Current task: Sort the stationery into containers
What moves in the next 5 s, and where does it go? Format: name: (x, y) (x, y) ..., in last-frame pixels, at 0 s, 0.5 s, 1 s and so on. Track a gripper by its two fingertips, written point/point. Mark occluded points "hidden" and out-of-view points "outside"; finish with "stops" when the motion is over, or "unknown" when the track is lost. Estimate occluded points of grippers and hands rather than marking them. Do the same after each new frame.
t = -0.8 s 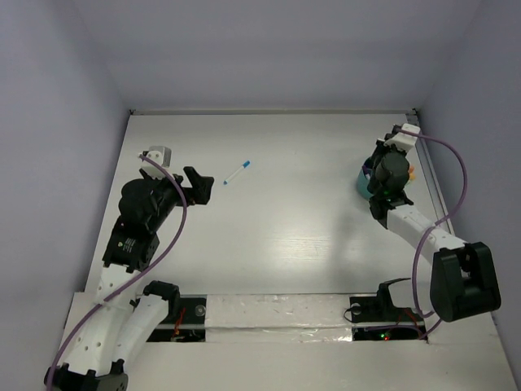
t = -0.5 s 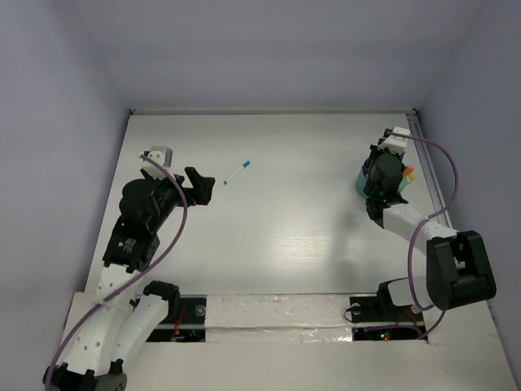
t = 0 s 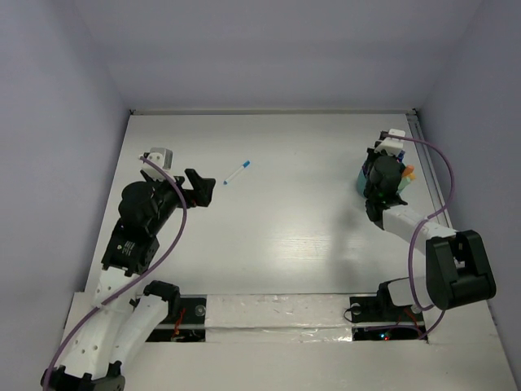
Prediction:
white pen with blue cap: (237, 173) (237, 173) (237, 173) (237, 173) (237, 173) (240, 173) (250, 180) (257, 185) (259, 187) (353, 140) (379, 158)
robot's right gripper: (382, 146)/(382, 147) (373, 151)/(381, 152) (338, 138)/(349, 139) (244, 153)/(265, 152) (232, 162)/(251, 163) (238, 168)/(243, 168) (247, 178)/(252, 175) (246, 180)/(252, 176) (251, 177)/(251, 177) (352, 127)/(352, 127) (387, 148)/(387, 148)

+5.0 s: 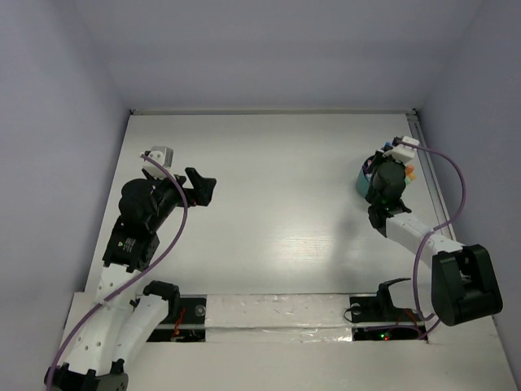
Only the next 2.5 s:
white pen with blue cap: (379, 158) (371, 170) (368, 171) (366, 172) hidden hidden
robot's left gripper: (186, 176)/(214, 179) (186, 176)/(215, 179) (186, 176)/(215, 179) (186, 176)/(215, 179) (186, 175)/(214, 178) (186, 164)/(214, 169)
robot's right gripper: (387, 148)/(387, 148) (385, 152)/(386, 152) (383, 153)/(385, 153) (375, 152)/(385, 154) (336, 141)/(362, 140) (365, 162)/(390, 148)

